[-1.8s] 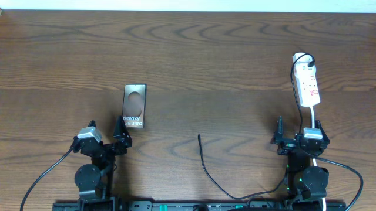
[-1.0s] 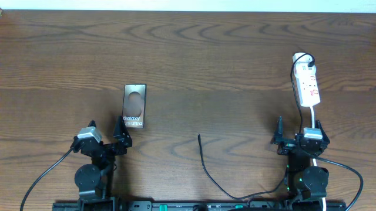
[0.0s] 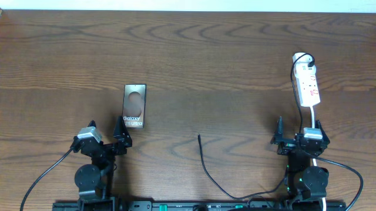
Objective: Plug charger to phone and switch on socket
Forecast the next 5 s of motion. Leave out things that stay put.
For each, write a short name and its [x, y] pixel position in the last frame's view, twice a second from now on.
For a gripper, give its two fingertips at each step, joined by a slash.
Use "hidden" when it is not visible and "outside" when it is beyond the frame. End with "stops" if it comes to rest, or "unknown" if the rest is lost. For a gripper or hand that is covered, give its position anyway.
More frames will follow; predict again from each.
robot's left gripper: [97, 122]/[121, 118] [97, 122]/[121, 118] [97, 122]/[122, 118] [98, 121]/[123, 117] [99, 121]/[124, 118] [96, 108]/[122, 105] [96, 67]/[124, 65] [89, 54]/[119, 54] [91, 61]/[121, 60] [103, 75]/[129, 74] [114, 90]/[140, 88]

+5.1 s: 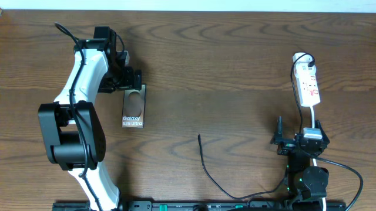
robot's left gripper: [114, 90]/[140, 88] [113, 98]/[140, 98] [119, 97]/[145, 100] [124, 103]/[150, 104] [123, 103]/[149, 105] [123, 102]/[149, 104] [123, 105]/[148, 107] stops

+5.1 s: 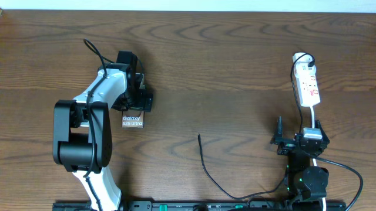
Galaxy smartphone: [134, 105] [133, 105] [133, 105] [133, 105] [133, 105] [133, 105] [133, 105] [133, 106] [142, 90] [172, 85] [174, 84]
robot's left gripper: [123, 107]/[148, 110] [125, 107]/[145, 109] [125, 107]/[145, 109] [125, 107]/[144, 109] [126, 107]/[144, 109] [126, 107]/[144, 109] [126, 107]/[144, 109] [126, 108]/[144, 110] [135, 93]/[154, 93] [167, 92]/[177, 78] [173, 89]/[176, 68]

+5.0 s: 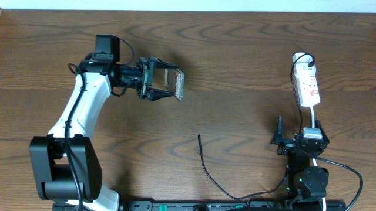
Galaxy smartphone: [174, 84] [166, 78] [165, 76] [160, 82] [153, 93] [148, 94] [149, 98] [157, 101] [162, 103] stops
robot's left gripper: [173, 89]/[176, 68] [166, 86]/[166, 63] [166, 85]/[166, 62] [160, 84]/[162, 63] [149, 101]/[154, 82] [143, 103]/[147, 84] [146, 107]/[149, 88] [155, 110]/[159, 91] [159, 111]/[164, 92] stops
robot's right gripper: [281, 118]/[315, 121] [281, 118]/[315, 121] [277, 117]/[310, 119] [264, 112]/[294, 107] [224, 73]/[239, 71] [175, 91]/[185, 94] [161, 99]/[173, 102] [156, 103]/[167, 107] [160, 103]/[164, 104] [161, 103]/[163, 104] [163, 103]/[163, 103]

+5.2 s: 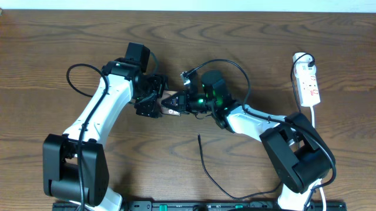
Galaxy smartphone: [163, 102] [186, 85] [196, 64] [186, 54] [174, 53] [170, 53] [168, 55] [168, 56] [167, 55] [166, 56] [138, 52]
robot's left gripper: [160, 114]/[167, 89] [151, 101]/[157, 75] [147, 71]/[153, 49] [150, 51]/[152, 33] [161, 51]/[163, 30] [159, 48]/[160, 29] [159, 45]/[161, 34] [159, 44]/[160, 36] [159, 42]/[160, 41] [158, 44]/[158, 43] [127, 39]/[127, 38]
robot's right gripper: [163, 103]/[163, 103] [192, 83]/[192, 83] [206, 64]/[206, 64] [186, 55]/[186, 55] [174, 54]/[174, 54] [173, 54]/[173, 54] [171, 58]/[171, 59] [169, 59]/[169, 59] [169, 59]/[169, 59] [166, 55]/[164, 75] [179, 52]/[178, 71]

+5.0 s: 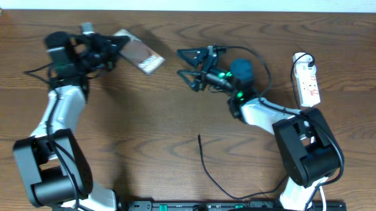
Galaxy smartphone: [138, 52] [117, 59] stops
black charging cable: [258, 193] [258, 193] [258, 193] [258, 193] [258, 193] [258, 193] [258, 193] [258, 193] [258, 193] [254, 192] [248, 189]
robot's left gripper: [127, 39]/[127, 38] [110, 41]/[110, 41] stops
robot's right gripper: [179, 52]/[178, 71] [181, 78]/[186, 85] [185, 98]/[202, 105] [185, 127]/[212, 124] [190, 138]/[213, 138] [196, 142]/[213, 143] [196, 143]/[209, 144] [197, 142]/[207, 143] [200, 142]/[203, 142] [200, 143]/[200, 143] [159, 148]/[159, 148]

